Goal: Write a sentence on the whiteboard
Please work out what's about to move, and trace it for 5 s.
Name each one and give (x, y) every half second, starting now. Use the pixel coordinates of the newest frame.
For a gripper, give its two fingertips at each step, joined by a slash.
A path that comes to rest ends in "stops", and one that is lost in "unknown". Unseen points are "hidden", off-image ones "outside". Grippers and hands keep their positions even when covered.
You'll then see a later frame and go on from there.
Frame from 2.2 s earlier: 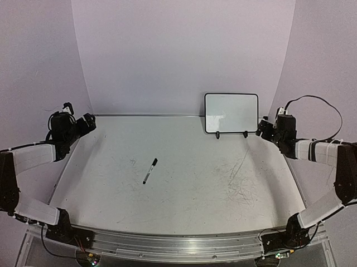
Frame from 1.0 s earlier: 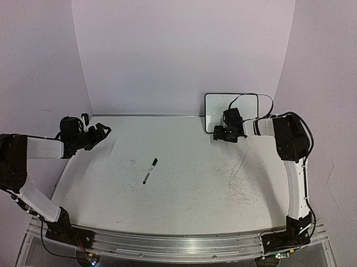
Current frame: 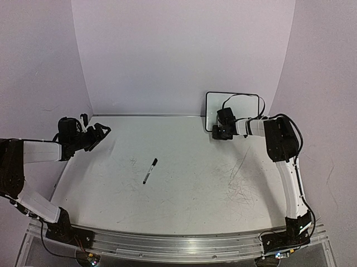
black-framed whiteboard: (233, 112) (230, 121) (221, 143) (216, 160) stops
white marker pen: (150, 171) (150, 171) (150, 171) (150, 171) (150, 171) (150, 171) (150, 171) (145, 162) (142, 144) (149, 120) (150, 122)
black marker cap: (155, 162) (155, 162) (155, 162) (155, 162) (155, 162) (155, 162) hidden hidden hidden (149, 103) (150, 104)
robot's left gripper: (100, 138)/(110, 129) (100, 140)/(109, 130) (100, 145)/(109, 135) (100, 149)/(108, 140) (102, 154)/(110, 145) (131, 164)/(141, 161) (146, 167)/(157, 168) (147, 166)/(148, 166) (143, 123)/(144, 122) (149, 111)/(150, 110) (145, 113)/(150, 106)
robot's right gripper: (217, 135)/(219, 135) (216, 146)/(218, 146) (203, 175)/(206, 175) (194, 193)/(197, 193) (189, 194)/(201, 196) (194, 175)/(217, 174) (209, 168)/(228, 168) (205, 166)/(220, 164) (180, 143)/(195, 141) (145, 131)/(152, 133) (145, 132)/(146, 132)

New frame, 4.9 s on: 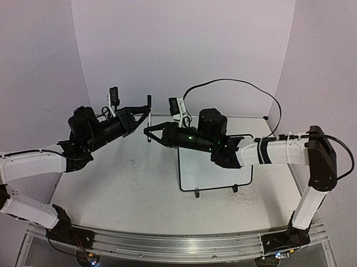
white marker pen: (150, 120) (152, 128) (152, 136) (155, 161) (167, 150) (169, 150) (171, 151) (169, 168) (169, 168) (171, 164) (177, 146)
black marker cap: (150, 102) (150, 108) (144, 109) (130, 104) hidden hidden (132, 177) stops
robot's left gripper: (147, 111)/(149, 109) (147, 114)/(151, 107) (152, 111)/(153, 110) (135, 110)/(136, 109) (135, 174)/(137, 174) (133, 179)/(140, 179) (131, 153)/(147, 153) (159, 142)/(167, 142) (163, 161)/(165, 161) (163, 161)/(163, 161) (167, 130)/(167, 130)
robot's right gripper: (145, 131)/(146, 132) (148, 139)/(149, 139) (149, 144)/(150, 144) (155, 177)/(156, 177) (166, 160)/(168, 160) (168, 161)/(170, 161) (172, 163)/(174, 162) (175, 178)/(176, 177) (175, 179)/(176, 177) (174, 178)/(182, 169) (181, 143)/(184, 144)

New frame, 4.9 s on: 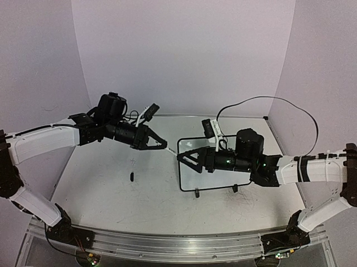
white marker pen: (176, 154) (180, 126) (179, 124) (178, 122) (177, 122) (175, 120) (192, 121) (211, 123) (243, 137) (232, 151) (218, 163)
robot's left gripper: (166, 146)/(166, 146) (170, 121)/(170, 120) (170, 119)/(170, 119) (169, 118)/(169, 117) (168, 119)/(168, 118) (167, 117)/(167, 117) (166, 119)/(167, 118) (160, 132)/(165, 127) (149, 151)/(158, 146) (157, 155)/(167, 151) (152, 137)/(170, 136)
robot's right gripper: (178, 157)/(186, 155) (183, 128)/(182, 131) (179, 126)/(178, 127) (178, 124)/(178, 125) (177, 123)/(177, 124) (176, 119)/(176, 121) (175, 121)/(175, 122) (203, 125)/(203, 126) (246, 137)/(246, 137) (232, 153)/(233, 153) (217, 165)/(218, 165)

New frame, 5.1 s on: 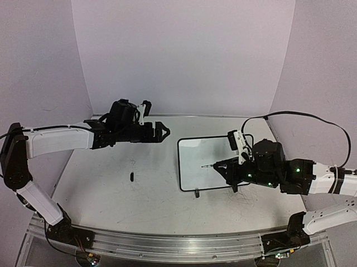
white marker pen: (215, 166) (218, 163) (220, 160) (223, 156) (220, 160) (213, 161) (204, 158) (199, 155) (196, 153) (194, 151) (193, 150)
robot's left gripper: (151, 134)/(169, 133) (163, 143)/(176, 145) (171, 148)/(182, 148) (176, 144)/(185, 146) (176, 147)/(184, 149) (179, 146)/(184, 147) (179, 146)/(182, 146) (180, 150)/(181, 151) stops
robot's right gripper: (215, 166)/(216, 165) (217, 163)/(219, 163) (219, 160)/(221, 160) (223, 156)/(224, 155) (219, 160)/(220, 160) (212, 162)/(213, 161) (201, 158)/(203, 157) (196, 156)/(197, 155) (194, 154)/(196, 153) (192, 151)/(193, 150) (191, 149)/(193, 148)

